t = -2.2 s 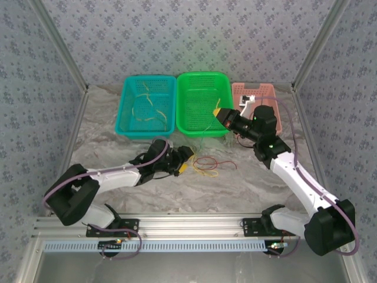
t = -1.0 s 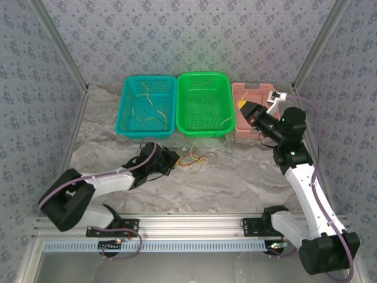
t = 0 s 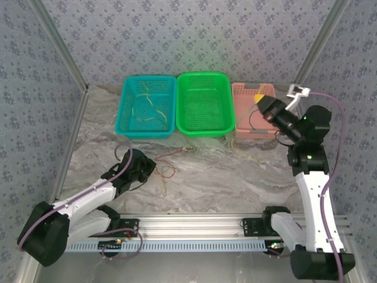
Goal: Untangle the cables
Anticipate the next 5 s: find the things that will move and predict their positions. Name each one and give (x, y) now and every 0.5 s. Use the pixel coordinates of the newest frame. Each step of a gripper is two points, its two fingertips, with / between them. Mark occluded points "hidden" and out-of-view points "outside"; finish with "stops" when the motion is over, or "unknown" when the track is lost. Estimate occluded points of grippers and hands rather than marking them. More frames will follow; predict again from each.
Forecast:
yellow cable with green section: (239, 126) (234, 124) (230, 123) (224, 121) (219, 120) (213, 119) (176, 81) (167, 77) (163, 81) (156, 87) (145, 89)
robot's left gripper: (154, 164)/(154, 164) (151, 163)/(161, 152) (172, 151)/(177, 151) (191, 158)/(202, 164) (197, 145)/(210, 153) (204, 146)/(204, 146) (184, 113)/(184, 113) (180, 109)/(180, 109) (180, 111)/(180, 111) (169, 110)/(169, 110) (157, 116)/(157, 116)
robot's right gripper: (256, 96)/(257, 96) (235, 109)/(236, 109) (247, 91)/(247, 91) (252, 87)/(252, 88) (242, 89)/(242, 89) (241, 88)/(242, 89) (232, 110)/(236, 114) (192, 142)/(199, 136) (187, 132)/(187, 132) (184, 135)/(184, 134) (181, 136)/(181, 136)

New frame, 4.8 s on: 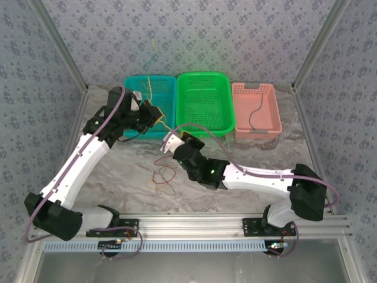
yellow cable with green section: (151, 92) (136, 84) (127, 75) (131, 74) (138, 84) (139, 92) (142, 98) (144, 101) (145, 102) (144, 104) (138, 105)
robot's left gripper: (161, 114)/(161, 114) (154, 118)/(154, 118) (139, 104)/(139, 104) (136, 95)/(136, 95) (138, 108)/(139, 108) (137, 120)/(137, 120) (140, 121)/(140, 121) (141, 122)/(141, 122) (141, 126)/(141, 126) (137, 132)/(137, 132) (130, 136)/(137, 134)
robot's right gripper: (183, 133)/(184, 133) (178, 138)/(179, 138) (198, 139)/(207, 131) (207, 142)/(214, 136) (206, 144)/(213, 140) (198, 138)/(207, 133) (183, 115)/(193, 115) (171, 112)/(180, 112) (174, 109)/(177, 110) stops

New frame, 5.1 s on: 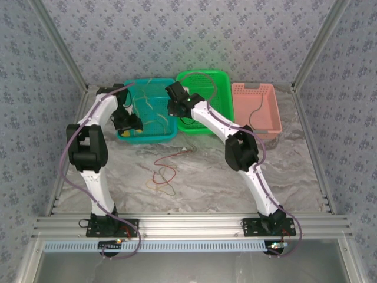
red cable: (167, 167) (167, 167) (167, 167) (167, 167) (167, 167) (167, 167) (166, 168) (166, 168) (171, 164) (177, 157) (182, 156)
thin yellow cable: (162, 183) (162, 183) (162, 183) (162, 183) (162, 183) (162, 183) (162, 183) (163, 184) (168, 182) (175, 176) (177, 175)
robot's left gripper: (129, 135)/(139, 132) (123, 120)/(134, 116) (123, 130)/(133, 124) (150, 158)/(156, 154) (145, 142)/(149, 138) (149, 156)/(156, 152) (152, 167)/(160, 163) (154, 172)/(162, 167) (160, 171)/(163, 170) (157, 173)/(163, 170) (165, 165)/(172, 163)
robot's right gripper: (175, 110)/(178, 110) (175, 112)/(183, 113) (176, 105)/(186, 105) (194, 141)/(202, 142) (181, 152)/(189, 156) (178, 148)/(184, 153) (181, 151)/(185, 156) (183, 152)/(184, 152) (185, 135)/(185, 136) (193, 133)/(193, 134) (199, 137)/(200, 138)

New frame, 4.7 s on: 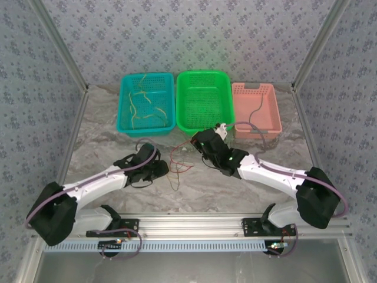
red cable: (179, 156) (183, 156) (188, 153) (193, 148) (192, 145) (195, 136) (198, 127) (199, 125) (199, 126) (200, 126) (203, 126)
thin yellow cable: (176, 175) (177, 175) (176, 174) (172, 172) (175, 172) (187, 168) (199, 164) (201, 163) (201, 163) (199, 163) (184, 164)
robot's left gripper: (159, 172)/(166, 169) (168, 163)/(174, 160) (164, 157)/(164, 157) (143, 157)/(143, 157) (143, 163)/(147, 154) (167, 143)/(174, 140) (178, 152)/(189, 151) (188, 156)/(200, 158) (181, 157)/(192, 163) (182, 152)/(192, 157) (192, 150)/(192, 150)
robot's right gripper: (196, 135)/(196, 136) (201, 137)/(201, 137) (211, 138)/(211, 138) (234, 137)/(235, 138) (217, 118)/(217, 118) (207, 100)/(207, 100) (205, 100)/(206, 100) (206, 100)/(206, 100) (206, 101)/(207, 101) (208, 100)/(208, 100) (211, 99)/(211, 99)

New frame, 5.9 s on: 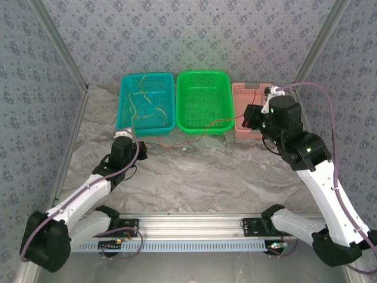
red cable: (209, 127) (215, 127) (261, 126) (242, 105) (217, 95) (204, 103) (204, 112) stops
thin yellow cable: (158, 166) (156, 162) (143, 159) (156, 159) (172, 166) (175, 168) (175, 167) (175, 166) (176, 160) (177, 154) (178, 154)
robot's left gripper: (143, 144)/(143, 144) (137, 152)/(137, 152) (118, 156)/(118, 156) (138, 154)/(138, 154) (155, 163)/(155, 163) (155, 162)/(155, 162) (155, 162)/(155, 162) (155, 159)/(155, 159) (159, 151)/(159, 151) (161, 148)/(161, 148) (164, 146)/(164, 146)
robot's right gripper: (248, 108)/(249, 108) (252, 107)/(252, 108) (276, 111)/(277, 111) (263, 88)/(264, 88) (228, 59)/(228, 59) (206, 74)/(206, 74) (207, 91)/(211, 93) (207, 82)/(215, 84) (204, 124)/(211, 125) (200, 157)/(206, 162) (192, 156)/(195, 163)

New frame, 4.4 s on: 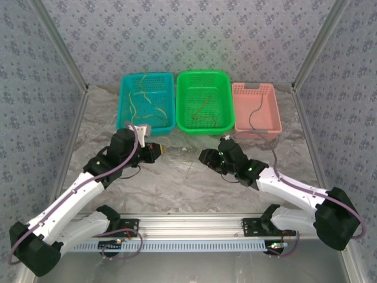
thin yellow cable: (177, 154) (178, 154) (179, 154) (180, 154) (180, 154) (184, 152) (190, 149) (183, 150) (183, 144) (188, 134) (175, 116)
robot's left gripper: (161, 148)/(161, 148) (164, 146)/(164, 146) (164, 146)/(164, 146) (166, 146)/(166, 146) (166, 147)/(166, 147) (166, 148)/(166, 148) (174, 161)/(174, 161) (168, 155)/(168, 155) (168, 152)/(168, 152) (177, 141)/(177, 141) (165, 126)/(165, 126)
robot's right gripper: (201, 156)/(207, 160) (193, 155)/(195, 163) (195, 147)/(202, 147) (188, 158)/(194, 154) (181, 158)/(184, 155) (192, 144)/(193, 144) (221, 120)/(222, 120) (223, 123)/(223, 123) (218, 115)/(218, 115) (220, 97)/(221, 96) (205, 84)/(206, 84)

